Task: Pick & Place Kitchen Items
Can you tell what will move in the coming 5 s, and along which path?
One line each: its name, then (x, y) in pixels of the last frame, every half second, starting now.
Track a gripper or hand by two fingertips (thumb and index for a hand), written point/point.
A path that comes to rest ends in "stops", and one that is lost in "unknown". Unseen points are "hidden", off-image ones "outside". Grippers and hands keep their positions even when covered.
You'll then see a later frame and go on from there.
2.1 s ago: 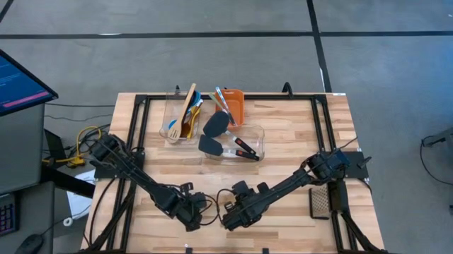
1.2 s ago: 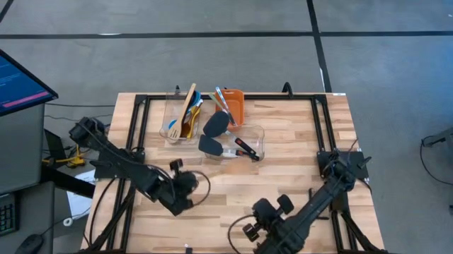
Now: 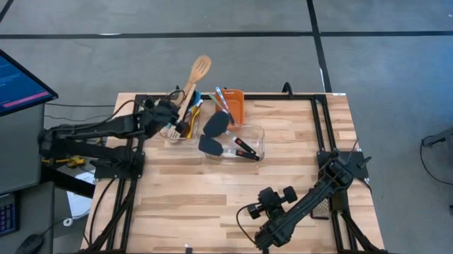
wooden slotted spoon: (191, 82) (190, 90) (188, 98) (187, 100) (189, 105) stops
robot's left gripper: (176, 104)/(179, 106) (178, 109)/(180, 110) (177, 117)/(179, 119) (177, 119)/(179, 121) (176, 117)/(181, 120) (187, 119)/(189, 121) (191, 129)/(191, 130) (192, 138)/(192, 138) (192, 129)/(192, 129) (173, 129)/(173, 129) (163, 127)/(163, 128)
robot's right gripper: (266, 189)/(266, 189) (266, 190)/(266, 190) (266, 189)/(266, 189) (266, 189)/(266, 189) (267, 190)/(267, 190) (266, 189)/(266, 189) (250, 169)/(250, 169) (235, 153)/(235, 153) (258, 138)/(258, 138) (277, 131)/(277, 131) (287, 135)/(287, 135)

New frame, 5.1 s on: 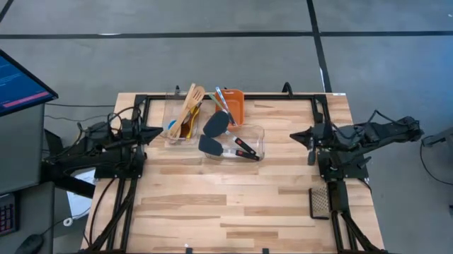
human hand: outside outside outside outside outside outside outside outside (13, 250)/(30, 236) (12, 251)/(28, 239) (5, 251)/(21, 239)
robot's left gripper: (164, 128)/(164, 128) (164, 129)/(164, 129) (164, 129)/(164, 129) (168, 136)/(168, 136) (177, 145)/(177, 145) stops
robot's right gripper: (289, 136)/(289, 136) (302, 134)/(302, 134) (304, 135)/(304, 135) (297, 148)/(297, 148) (287, 156)/(287, 156) stops

